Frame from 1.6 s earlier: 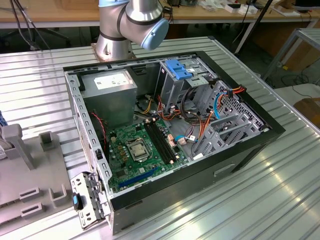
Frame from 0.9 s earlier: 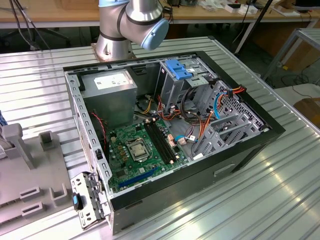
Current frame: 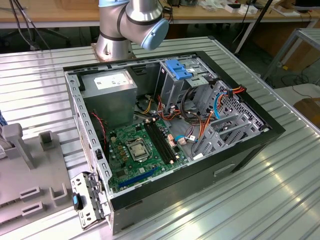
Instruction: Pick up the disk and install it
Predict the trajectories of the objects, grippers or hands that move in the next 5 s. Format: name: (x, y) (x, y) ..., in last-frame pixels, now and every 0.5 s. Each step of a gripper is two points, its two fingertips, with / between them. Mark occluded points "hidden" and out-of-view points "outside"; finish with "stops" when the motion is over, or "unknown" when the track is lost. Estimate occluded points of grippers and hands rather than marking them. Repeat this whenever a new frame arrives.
hard drive in blue caddy: (1, 131) (1, 131) (1, 131) (1, 130) (1, 128) (1, 125) (0, 122) (0, 119) hidden hidden hidden

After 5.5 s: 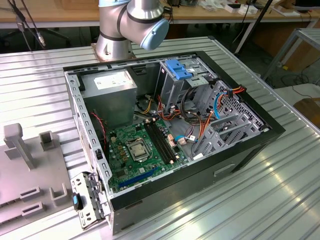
hard drive in blue caddy: hidden hidden hidden (0, 58) (3, 41) (10, 33) (20, 31) (30, 30) (50, 29) (69, 29) (87, 28)
gripper: outside outside outside outside outside outside outside outside/(4, 3) outside/(27, 3) outside/(50, 3) outside/(70, 3)

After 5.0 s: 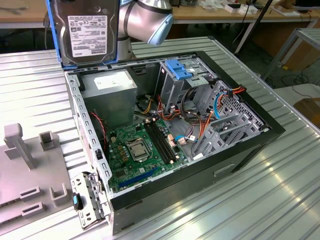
hard drive in blue caddy: (87, 28) (104, 27) (110, 28) (113, 29) (115, 31) (120, 33) (125, 35) (130, 38) (134, 41) (139, 43) (147, 43)
gripper: outside/(70, 3) outside/(91, 3) outside/(101, 4) outside/(103, 6) (100, 1)/(105, 8) (108, 2)/(114, 10) (114, 4)/(119, 12) (117, 8)/(122, 16) (120, 12)/(125, 20) (126, 14)/(131, 22) (135, 15)/(141, 23)

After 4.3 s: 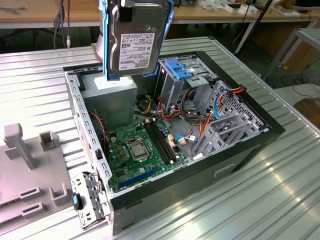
hard drive in blue caddy: (136, 43) (144, 43) (151, 43) (153, 46) (157, 50) (163, 55) (167, 58) (167, 58) (167, 58) (168, 58) (171, 58)
gripper: (123, 14)/(128, 22) (132, 15)/(138, 23) (139, 16)/(145, 23) (142, 19)/(148, 28) (145, 25)/(152, 33) (153, 28)/(160, 37) (157, 33)/(164, 41) (157, 32)/(164, 41) (157, 32)/(164, 41) (157, 32)/(164, 41) (165, 32)/(172, 40)

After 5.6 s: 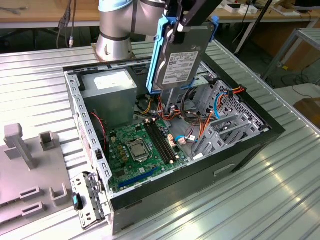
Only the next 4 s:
hard drive in blue caddy: (181, 58) (185, 63) (189, 68) (192, 72) (196, 77) (200, 81) (205, 83) (210, 84) (217, 85)
gripper: (172, 34)/(179, 42) (175, 37)/(183, 46) (180, 43)/(187, 51) (185, 48)/(193, 57) (189, 53)/(197, 62) (193, 57)/(201, 67) (197, 60)/(205, 69) (205, 60)/(214, 70) (212, 61)/(220, 71)

